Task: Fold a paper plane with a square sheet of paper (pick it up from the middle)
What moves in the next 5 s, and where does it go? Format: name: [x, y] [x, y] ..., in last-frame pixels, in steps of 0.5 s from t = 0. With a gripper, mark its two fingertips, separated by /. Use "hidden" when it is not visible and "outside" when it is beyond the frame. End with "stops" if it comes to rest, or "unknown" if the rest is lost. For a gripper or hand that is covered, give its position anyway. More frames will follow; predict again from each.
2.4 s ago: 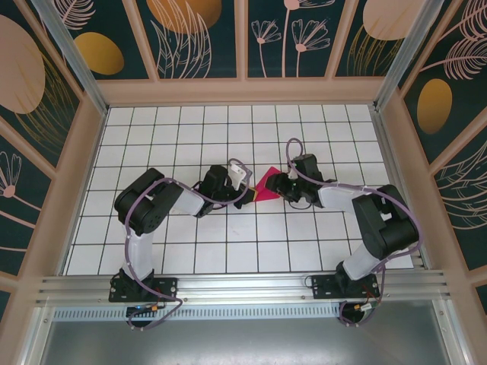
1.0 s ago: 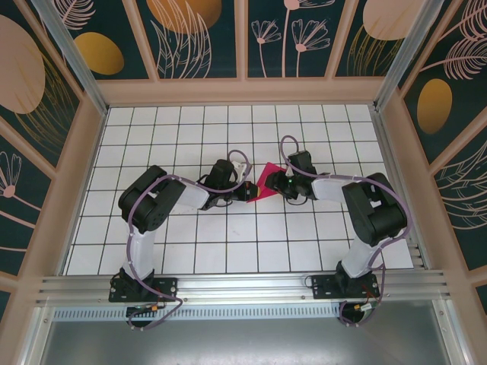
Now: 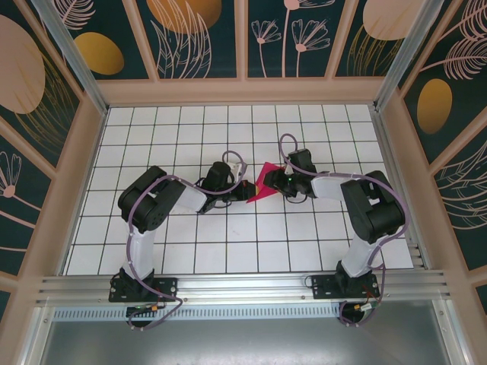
robot's left gripper: [257, 190]/[257, 190] [256, 189]/[256, 189] [251, 187]/[256, 186] [250, 183]/[254, 182] [256, 186]/[258, 186] [255, 187]/[256, 186] [255, 188]/[255, 188] [255, 187]/[256, 187] [255, 187]/[256, 187] [257, 183]/[258, 183] [259, 181]/[260, 181]

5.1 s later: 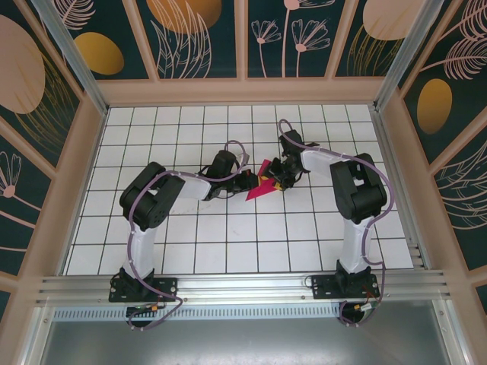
robot's right gripper: [265, 182]/[274, 189] [265, 182]/[274, 189] [265, 182]/[274, 189] [266, 183]/[274, 189] [267, 183]/[274, 189] [266, 179]/[274, 185] [268, 174]/[268, 174] [264, 182]/[264, 182] [269, 175]/[269, 175] [262, 179]/[262, 179] [281, 165]/[281, 165]

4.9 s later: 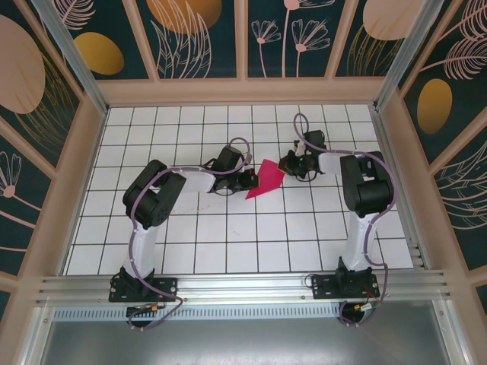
robot's left gripper: [257, 184]/[257, 184] [257, 184]/[257, 184] [257, 184]/[257, 184] [255, 183]/[258, 182] [256, 189]/[260, 188] [257, 189]/[261, 187] [253, 193]/[258, 192] [252, 193]/[255, 192] [247, 201]/[248, 201] [254, 186]/[255, 186] [250, 194]/[251, 194]
robot's right gripper: [279, 167]/[279, 167] [287, 158]/[287, 159] [265, 175]/[265, 175] stops

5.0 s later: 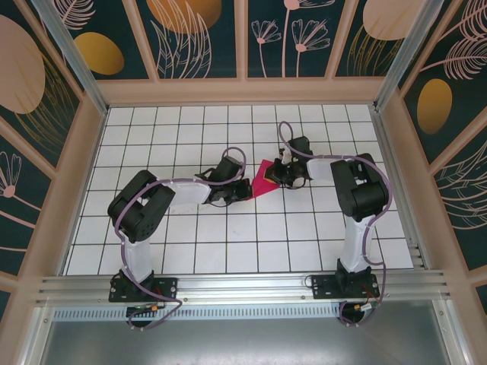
robot's left gripper: [250, 194]/[251, 194] [248, 195]/[249, 195] [248, 195]/[249, 195] [248, 195]/[249, 195] [248, 196]/[248, 196] [248, 196]/[249, 196] [248, 196]/[249, 196] [248, 196]/[249, 196] [248, 197]/[248, 197] [248, 192]/[251, 191] [232, 181]/[246, 177]
robot's right gripper: [265, 178]/[265, 178] [264, 175]/[264, 176] [256, 188]/[256, 188] [253, 189]/[254, 189] [260, 177]/[260, 177] [269, 163]/[269, 163] [250, 182]/[250, 182] [260, 177]/[260, 177] [283, 157]/[283, 157] [268, 172]/[269, 173] [267, 178]/[272, 182]

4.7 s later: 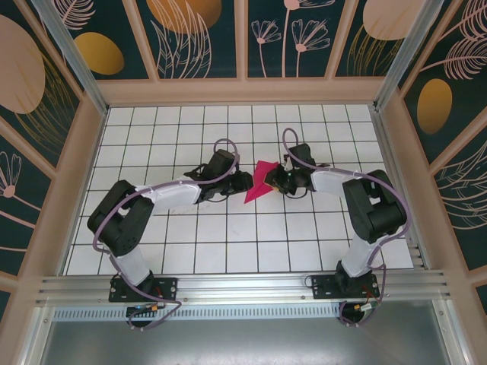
red folded paper: [263, 179] [263, 179] [263, 179] [262, 179] [260, 174] [256, 165] [253, 155] [250, 152] [249, 153] [243, 154] [229, 156]
robot's left gripper: [244, 184]/[251, 182] [231, 182]/[244, 177] [231, 183]/[244, 177] [225, 186]/[240, 179] [218, 180]/[236, 170] [224, 176]/[238, 164] [239, 161]/[244, 153] [239, 166]/[244, 156] [237, 173]/[243, 161] [241, 165]/[243, 159] [241, 164]/[242, 163]
robot's right gripper: [266, 182]/[271, 185] [266, 179]/[271, 183] [263, 178]/[267, 181] [260, 176]/[264, 180] [257, 176]/[259, 178] [257, 164]/[257, 164] [252, 152]/[252, 152] [248, 151]/[248, 151] [248, 151]/[248, 151] [246, 156]/[246, 156] [249, 154]/[253, 160]

